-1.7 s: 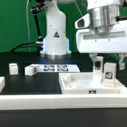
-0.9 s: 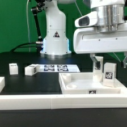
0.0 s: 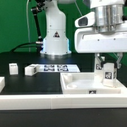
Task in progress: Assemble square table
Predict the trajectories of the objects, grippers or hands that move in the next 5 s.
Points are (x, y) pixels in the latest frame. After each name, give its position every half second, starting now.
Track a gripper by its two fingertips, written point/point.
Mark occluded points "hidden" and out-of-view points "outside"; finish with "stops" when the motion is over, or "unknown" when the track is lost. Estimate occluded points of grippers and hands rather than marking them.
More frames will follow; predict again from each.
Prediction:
gripper: (105, 67)/(115, 67) (107, 67)/(114, 68) (111, 67)/(113, 68) (112, 67)/(111, 69) (112, 66)/(111, 70) (108, 67)/(115, 70) (103, 66)/(120, 69) (100, 66)/(122, 68) (104, 67)/(118, 67) (106, 67)/(116, 68) (108, 67)/(116, 68)

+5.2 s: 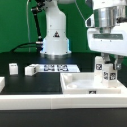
gripper: (110, 67)/(116, 69) (114, 67)/(117, 69) (116, 67)/(115, 69) (116, 67)/(114, 69) (116, 67)/(117, 71) (108, 66)/(120, 70) (102, 67)/(121, 70) (100, 68)/(122, 69) (105, 68)/(116, 69) (105, 68)/(113, 69) (106, 68)/(112, 69)

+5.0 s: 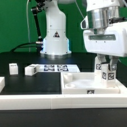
white square tabletop: (89, 84) (89, 84) (87, 83) (84, 82) stops
white table leg: (108, 76) (109, 76) (107, 76) (103, 76) stops
gripper: (106, 68)/(112, 69) (110, 68)/(111, 70) (108, 68)/(108, 70) (106, 68)/(103, 70) (104, 60)/(103, 64) (97, 54)/(98, 58) (93, 55)/(96, 58) (80, 54)/(88, 57) (70, 59)/(83, 62) (66, 60)/(82, 63) (59, 63)/(80, 63)

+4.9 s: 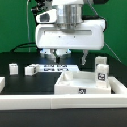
white square tabletop: (84, 83) (84, 83) (84, 83) (84, 83) (82, 83) (80, 83) (79, 82) (78, 81) (76, 80) (70, 78) (67, 78)
white table leg: (102, 76) (102, 76) (102, 76) (102, 76) (101, 76) (98, 76) (98, 75) (100, 72) (101, 70) (93, 67) (88, 66)
white table leg: (100, 69) (100, 69) (100, 69) (100, 69) (99, 69) (97, 69) (94, 68) (87, 67) (81, 65) (70, 64) hidden
gripper: (59, 63)/(80, 64) (56, 66)/(77, 66) (48, 74)/(68, 76) (48, 79)/(64, 81) (55, 80)/(57, 80) (55, 80)/(57, 80) (55, 80)/(57, 80) (54, 80)/(56, 80) (56, 80)/(58, 80) (55, 80)/(56, 80) (67, 82)/(67, 82)

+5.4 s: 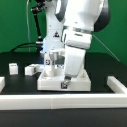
white square tabletop: (64, 80) (79, 83) (86, 84) (89, 85) stops
white table leg: (80, 65) hidden (101, 70) stops
white table leg: (49, 64) (59, 67) (66, 69) (68, 69) stops
gripper: (67, 84)/(67, 83) (79, 86)/(78, 86) (95, 87)/(95, 86) (92, 88)/(90, 83) (79, 69)/(79, 65) (46, 60)/(50, 57) (41, 62)/(51, 59) (19, 63)/(36, 61) (18, 63)/(38, 63) (15, 63)/(33, 64) (17, 64)/(33, 64)

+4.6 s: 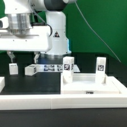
white table leg: (32, 70) (32, 70) (32, 70) (32, 70) (32, 70) (32, 70) (32, 70) (33, 69) (34, 66) (33, 63) (33, 62)
gripper: (16, 63)/(33, 64) (17, 64)/(34, 65) (20, 65)/(36, 65) (21, 66)/(36, 65) (21, 67)/(36, 67) (22, 69)/(37, 70) (23, 71)/(37, 71) (28, 71)/(34, 71) (29, 65)/(36, 65) (28, 64)/(36, 64) (30, 58)/(38, 58)

